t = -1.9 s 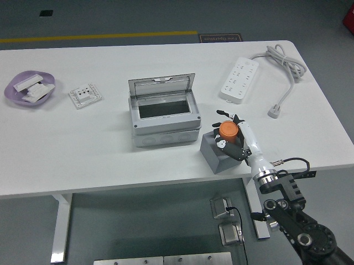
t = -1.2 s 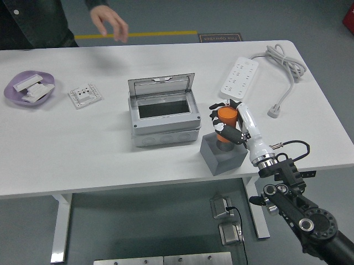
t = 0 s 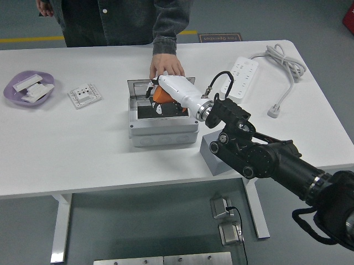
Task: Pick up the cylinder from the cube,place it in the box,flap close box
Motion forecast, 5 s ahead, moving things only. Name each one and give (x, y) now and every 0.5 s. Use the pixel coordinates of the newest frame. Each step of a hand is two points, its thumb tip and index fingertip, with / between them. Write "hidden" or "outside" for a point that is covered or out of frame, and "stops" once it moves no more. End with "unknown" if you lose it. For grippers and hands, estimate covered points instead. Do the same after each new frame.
orange cylinder: (168, 99) (176, 104) (175, 104) (167, 112) (166, 115) (160, 115) stops
white and black robot hand: (153, 104)/(147, 97) (162, 111)/(155, 103) (161, 111)/(151, 87) (149, 116)/(139, 82) (134, 104)/(126, 70) (147, 75)/(142, 47) (166, 83)/(163, 60) (155, 92)/(147, 70) (154, 85)/(147, 63) (174, 84)/(171, 65) (164, 97)/(158, 78)
human hand on the left: (51, 15)/(45, 16) (55, 16)/(49, 17) (57, 17)/(51, 19) (58, 17)/(52, 18) (58, 18)/(53, 19) (57, 20)/(52, 21) (55, 19)/(50, 20) (51, 17)/(46, 18) (50, 17)/(44, 18) (51, 15)/(45, 16) (48, 9)/(43, 10)

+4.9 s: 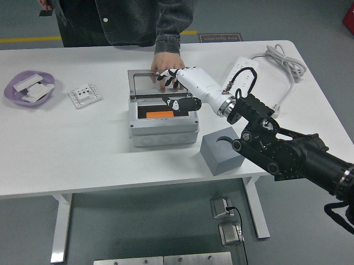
grey box with transparent flap: (163, 109) (163, 112) (163, 112) (163, 115) (163, 117) stops
white and black robot hand: (163, 98)/(157, 78) (169, 94)/(164, 75) (177, 84)/(174, 66) (177, 88)/(173, 70) (177, 105)/(171, 85) (180, 112)/(173, 90) (202, 105)/(200, 89) (244, 78)/(246, 61) (286, 69)/(291, 54) (285, 63)/(290, 47) (282, 60)/(288, 45)
human hand on the left: (51, 9)/(46, 9) (34, 9)/(31, 12) (43, 17)/(37, 19) (48, 21)/(42, 23) (46, 20)/(40, 22) (28, 9)/(25, 12) outside outside outside outside outside

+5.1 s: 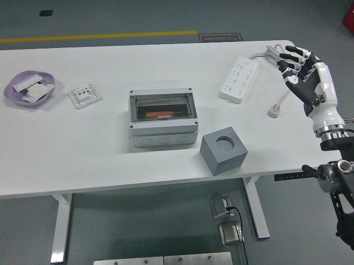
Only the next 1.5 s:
white and black robot hand: (280, 62)/(286, 47) (267, 69)/(266, 52) (267, 71)/(263, 53) (269, 65)/(268, 50)

